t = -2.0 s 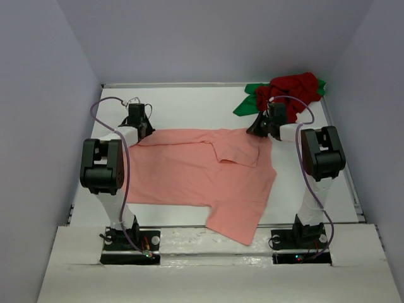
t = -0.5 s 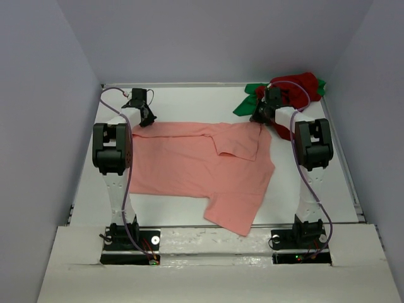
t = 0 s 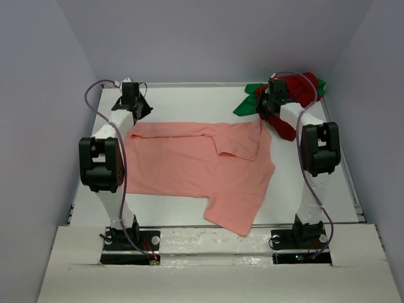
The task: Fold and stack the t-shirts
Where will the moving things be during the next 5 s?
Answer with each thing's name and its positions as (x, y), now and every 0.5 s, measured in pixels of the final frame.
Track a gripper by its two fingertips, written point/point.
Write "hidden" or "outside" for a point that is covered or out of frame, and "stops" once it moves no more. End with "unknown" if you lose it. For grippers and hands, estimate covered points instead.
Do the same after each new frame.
red t-shirt: (287, 101) (287, 101) (287, 101) (288, 101) (291, 101) (310, 104) (324, 106) stops
green t-shirt: (265, 98) (265, 98) (265, 98) (265, 98) (267, 99) (286, 108) (300, 114) stops
robot's left gripper: (148, 111)/(148, 111) (152, 112)/(152, 112) (148, 124)/(150, 123) (148, 128)/(154, 126) (152, 130)/(157, 128) (154, 131)/(158, 129) (154, 131)/(159, 129) (154, 133)/(158, 132) (155, 149)/(157, 148) (181, 173)/(182, 172) (194, 191)/(196, 190)
robot's right gripper: (254, 110)/(254, 110) (260, 100)/(264, 101) (257, 112)/(266, 115) (243, 104)/(243, 104) (260, 105)/(260, 105) (296, 113)/(296, 113) (320, 108)/(320, 108) (270, 99)/(280, 103) (256, 148)/(269, 154) (242, 190)/(256, 193) (241, 204)/(255, 206)

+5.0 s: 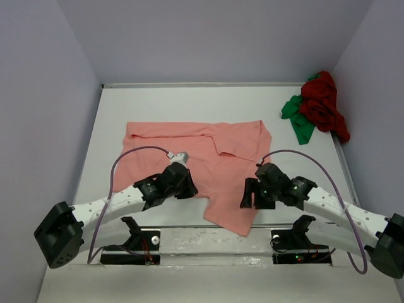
pink t-shirt: (201, 167) (201, 167) (201, 167) (201, 167) (201, 167) (201, 166) (201, 165) (202, 159) (204, 152) (206, 147) (206, 147)
robot's left gripper: (194, 191)/(196, 191) (195, 188)/(199, 188) (191, 177)/(196, 176) (176, 159)/(182, 158) (181, 150)/(181, 150) (182, 151)/(182, 151) (185, 149)/(185, 149) (189, 140)/(189, 140) (192, 131)/(192, 131) (191, 132)/(191, 132) (171, 117)/(178, 115)
robot's right gripper: (241, 204)/(255, 206) (241, 197)/(256, 200) (239, 188)/(253, 191) (242, 174)/(244, 174) (240, 162)/(240, 162) (232, 162)/(232, 162) (231, 158)/(231, 158) (232, 154)/(232, 154) (238, 142)/(238, 142) (238, 141)/(238, 141) (244, 131)/(250, 132)

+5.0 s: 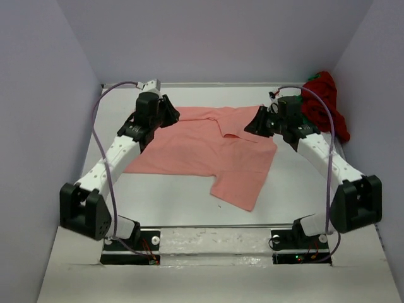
robot's left gripper: (173, 116)/(179, 114) (142, 151)/(163, 143) (124, 167)/(140, 152) (119, 175)/(133, 159) (118, 180)/(131, 164) (121, 173)/(129, 163) (125, 169)/(125, 169) (129, 165)/(129, 165) stops
robot's right gripper: (244, 129)/(248, 130) (250, 180)/(261, 183) (253, 194)/(263, 198) (252, 203)/(261, 206) (251, 204)/(261, 207) (251, 203)/(261, 207) (251, 203)/(261, 207) (243, 213)/(254, 215) (236, 205)/(247, 207) (243, 203)/(254, 206) (244, 207)/(254, 210)

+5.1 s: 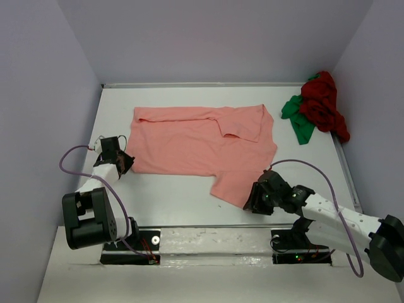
pink t-shirt: (206, 147) (206, 147) (205, 147) (204, 145) (203, 143) (203, 141) (202, 137) (201, 134) stops
robot's left gripper: (130, 163)/(130, 163) (130, 163)/(130, 163) (130, 163)/(130, 163) (130, 163)/(130, 163) (129, 156)/(129, 156) (129, 154)/(129, 154) (128, 147)/(128, 147) (127, 139)/(127, 139) (128, 136)/(128, 136) stops
robot's right gripper: (244, 207)/(253, 210) (246, 208)/(246, 208) (248, 205)/(248, 205) (248, 187)/(248, 187) (252, 168)/(252, 168) (253, 152)/(253, 152) (254, 140)/(254, 140) (254, 125)/(254, 125) (255, 119)/(255, 119) (256, 109)/(256, 109) (257, 112)/(257, 112)

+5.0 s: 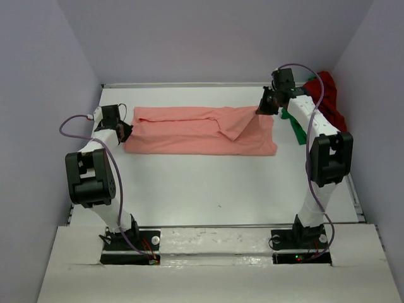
robot's left gripper: (128, 133)/(128, 133) (130, 133)/(130, 133) (129, 131)/(129, 131) (129, 130)/(129, 130) (130, 128)/(130, 128) (127, 129)/(136, 118) (129, 133)/(140, 120) (176, 125)/(176, 125) (187, 138)/(187, 138) (191, 135)/(191, 135) (191, 138)/(191, 138)
robot's right gripper: (257, 112)/(257, 112) (259, 110)/(259, 110) (259, 110)/(259, 110) (258, 109)/(258, 109) (257, 110)/(257, 110) (256, 108)/(256, 108) (250, 102)/(261, 106) (241, 125)/(249, 128) (235, 131)/(235, 131) (231, 135)/(231, 135) (230, 132)/(230, 132)

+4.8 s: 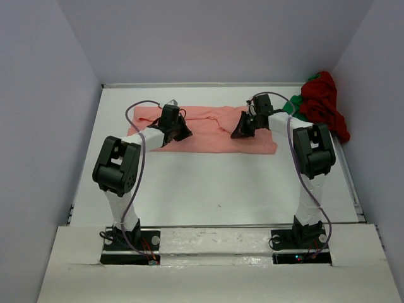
robot's left gripper: (191, 134)/(191, 134) (191, 140)/(191, 140) (194, 141)/(194, 141) (185, 133)/(185, 133) (162, 125)/(163, 124) (149, 122)/(158, 117) (141, 125)/(149, 121) (139, 126)/(147, 122) (141, 125)/(148, 121) (134, 129)/(141, 123) (122, 131)/(129, 125)
robot's right gripper: (231, 136)/(231, 136) (229, 126)/(229, 126) (222, 102)/(222, 102) (232, 111)/(232, 111) (231, 132)/(237, 134) (233, 139)/(233, 139) stops

